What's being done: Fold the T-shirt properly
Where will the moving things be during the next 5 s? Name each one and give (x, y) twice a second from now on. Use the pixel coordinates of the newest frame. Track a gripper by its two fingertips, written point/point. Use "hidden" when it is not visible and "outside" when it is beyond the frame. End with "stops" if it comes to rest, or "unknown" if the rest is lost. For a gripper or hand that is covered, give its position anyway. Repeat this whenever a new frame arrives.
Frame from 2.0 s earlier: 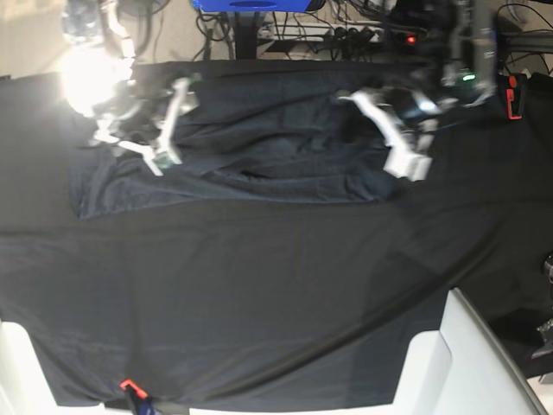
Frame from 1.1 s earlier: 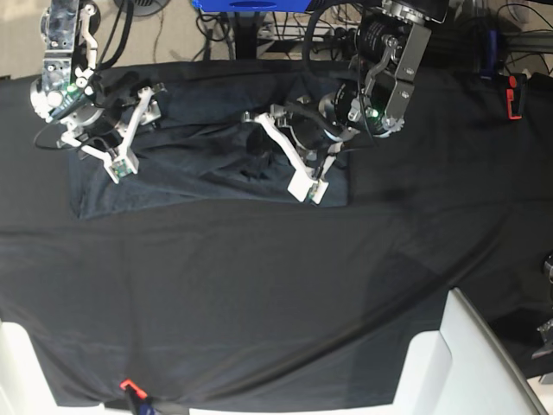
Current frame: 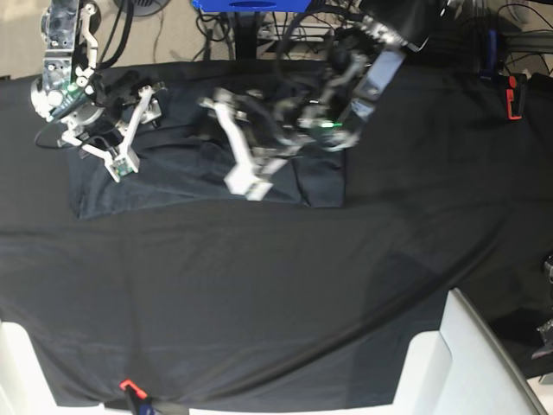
robot's left gripper: (224, 147)/(195, 133) (186, 138)/(161, 114) (270, 155)/(269, 155) (279, 141)/(279, 141) (254, 141)/(254, 141) (230, 167)/(230, 167) (199, 216)/(199, 216) (263, 222)/(263, 222) (446, 158)/(446, 158) (456, 152)/(456, 152) (458, 152)/(457, 152)
robot's right gripper: (157, 131)/(122, 147) (154, 132)/(120, 148) (157, 130)/(123, 146) (157, 130)/(123, 146) (157, 130)/(123, 146) (157, 131)/(123, 147) (157, 131)/(123, 147) (190, 136)/(175, 148) (250, 160)/(249, 162) (241, 141)/(240, 142) (189, 123)/(187, 124)

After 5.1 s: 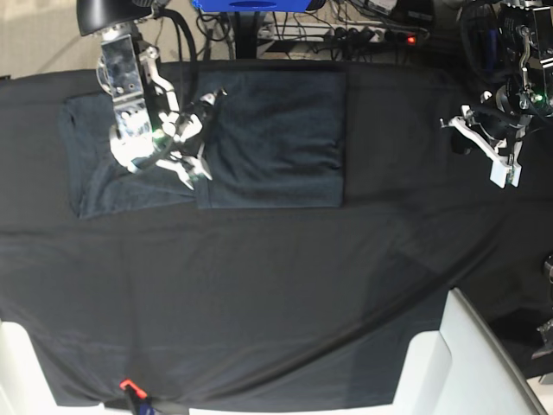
dark navy T-shirt: (208, 143) (208, 143) (208, 143) (209, 143) (213, 143) (217, 142) (220, 141) (222, 140) (230, 139) (259, 138) (270, 137)
robot's left gripper: (458, 152)/(457, 152) (461, 146)/(461, 146) (459, 143)/(459, 143) (458, 142)/(458, 142) (458, 144)/(458, 144) (478, 143)/(478, 143) (501, 121)/(501, 121) (498, 118)/(498, 118) (493, 117)/(493, 117) (493, 117)/(493, 117) (491, 107)/(491, 107)
robot's right gripper: (183, 120)/(181, 120) (87, 192)/(59, 193) (60, 177)/(39, 156) (103, 170)/(79, 155) (126, 158)/(106, 149) (142, 155)/(123, 147) (142, 146)/(127, 139) (135, 130)/(134, 129) (144, 153)/(142, 153) (236, 150)/(234, 150) (261, 163)/(259, 162)

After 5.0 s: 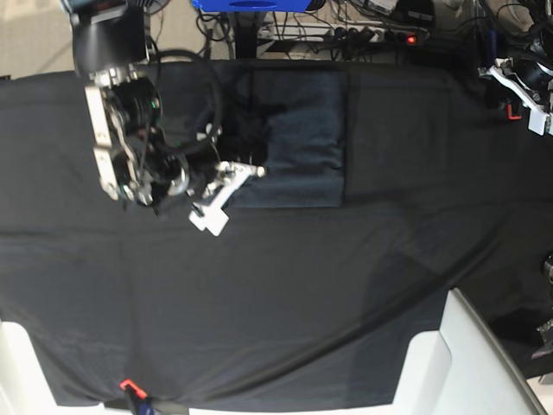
dark navy T-shirt: (270, 137) (274, 137) (277, 137) (279, 137) stops
robot's right gripper: (261, 163)/(259, 162) (286, 156)/(283, 156) (310, 153)/(274, 149) (336, 142)/(297, 145) (351, 122)/(313, 135) (378, 124)/(342, 148) (248, 178)/(247, 177) (219, 175)/(218, 175) (234, 168)/(233, 167) (258, 182)/(257, 182) (320, 185)/(319, 185)

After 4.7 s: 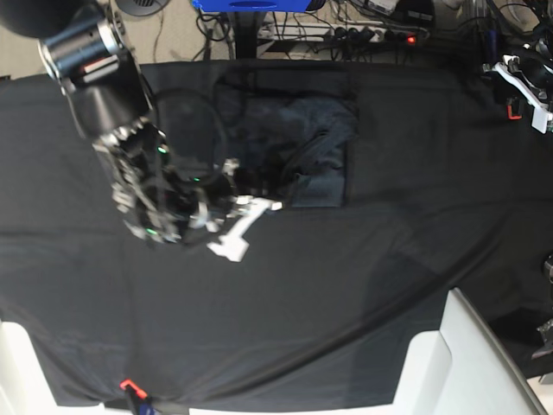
robot's left gripper: (500, 102)/(500, 102) (498, 102)/(498, 102) (467, 124)/(467, 124) (390, 136)/(361, 114) (369, 146)/(337, 124) (360, 133)/(330, 116) (343, 128)/(335, 123) (341, 110)/(339, 109) (344, 91)/(343, 90) (351, 96)/(349, 95) (351, 95)/(349, 94)
robot's right gripper: (273, 188)/(272, 187) (335, 182)/(334, 182) (246, 171)/(245, 171) (197, 171)/(185, 169) (204, 166)/(188, 163) (203, 165)/(187, 163) (203, 159)/(188, 157) (202, 156)/(186, 153) (202, 151)/(186, 148) (202, 147)/(187, 144) (206, 147)/(191, 144)

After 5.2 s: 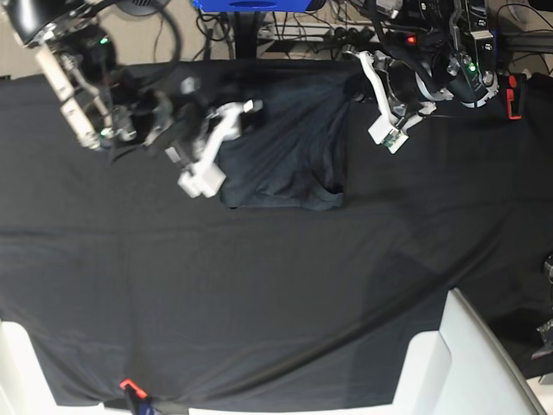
robot's left gripper: (350, 95)/(349, 94) (349, 92)/(347, 91) (349, 88)/(347, 87) (349, 89)/(347, 88) (349, 89)/(347, 88) (365, 93)/(355, 87) (387, 126)/(363, 112) (357, 176)/(348, 174) (354, 198)/(338, 196) (343, 201)/(323, 201) (334, 199)/(333, 199)
robot's right gripper: (258, 128)/(241, 129) (253, 112)/(251, 112) (255, 105)/(254, 105) (236, 105)/(235, 105) (236, 106)/(235, 106) (237, 106)/(235, 106) (236, 107)/(234, 107) (236, 108)/(234, 108) (236, 111)/(235, 111) stops

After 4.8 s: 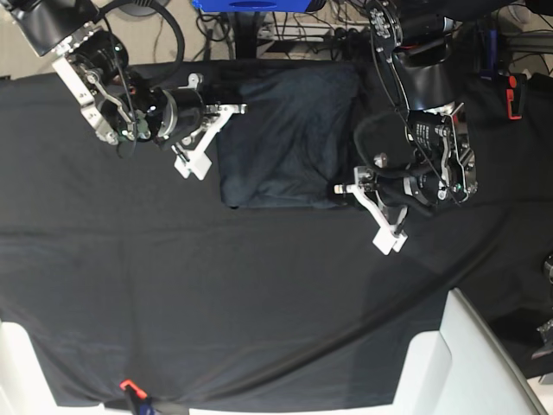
robot's left gripper: (336, 199)/(331, 199) (336, 200)/(335, 200) (344, 206)/(343, 206) (347, 202)/(346, 202) (393, 193)/(368, 198) (392, 159)/(370, 160) (351, 151)/(331, 155) (324, 155)/(305, 160) (309, 146)/(307, 147) (309, 148)/(306, 148) (290, 170)/(288, 168)
robot's right gripper: (236, 115)/(235, 115) (236, 115)/(235, 114) (236, 115)/(235, 115) (236, 115)/(235, 115) (237, 115)/(235, 115) (253, 132)/(251, 132) (253, 134)/(252, 134) (253, 133)/(252, 133) (253, 133)/(252, 133) (182, 180)/(180, 179) (160, 188)/(159, 187)

